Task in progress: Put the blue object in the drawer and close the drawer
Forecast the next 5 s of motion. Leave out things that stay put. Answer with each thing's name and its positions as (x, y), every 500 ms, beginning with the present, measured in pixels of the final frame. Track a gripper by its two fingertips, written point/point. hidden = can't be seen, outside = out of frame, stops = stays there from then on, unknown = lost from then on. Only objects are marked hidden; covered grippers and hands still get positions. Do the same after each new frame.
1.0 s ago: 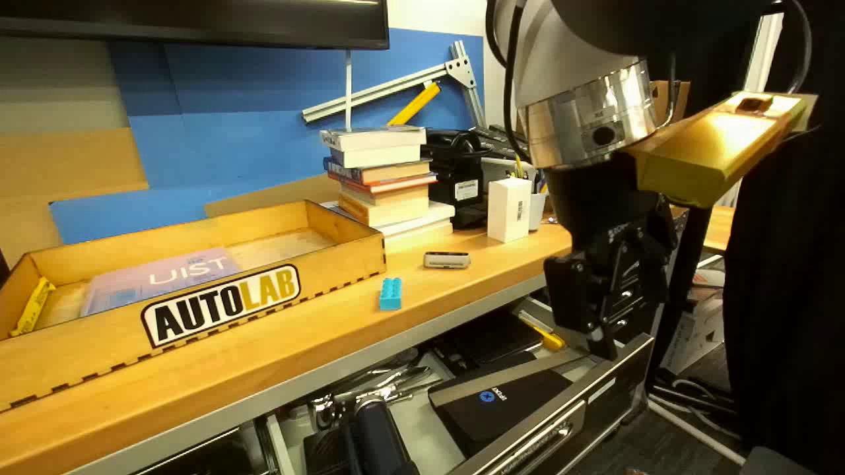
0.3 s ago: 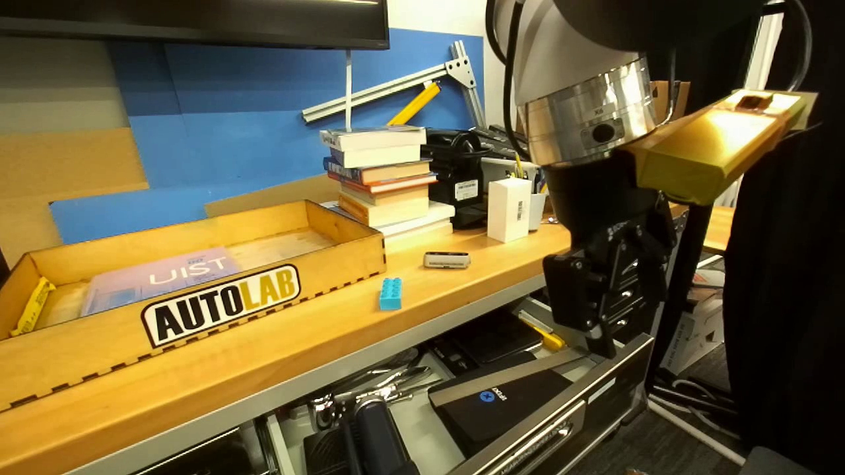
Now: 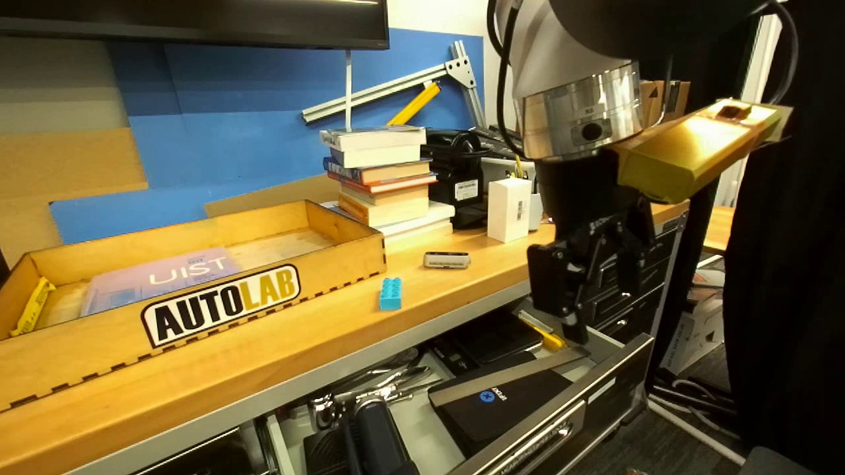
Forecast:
blue toy brick: (391, 294) (391, 294) (391, 294) (391, 294) (391, 294) (396, 293) (412, 296) (457, 340) (478, 397) stops
gripper: (626, 291)/(577, 335) (519, 248)/(472, 274) (448, 250)/(401, 268) (421, 269)/(375, 284) (414, 287)/(367, 299) (412, 294)/(384, 300) (419, 297)/(400, 302) (466, 340)/(445, 346) (497, 365)/(458, 376) (555, 381)/(497, 408) (600, 409)/(549, 444)

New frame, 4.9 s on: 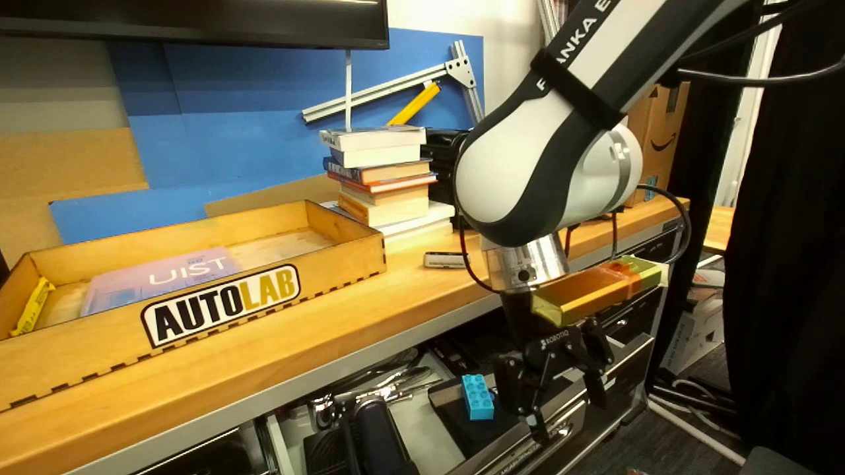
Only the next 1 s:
blue toy brick: (478, 397) (478, 397) (441, 361)
black-fronted metal drawer: (491, 409) (490, 408) (444, 381)
gripper: (597, 407)/(544, 441) (602, 439)/outside (546, 424)/(491, 445)

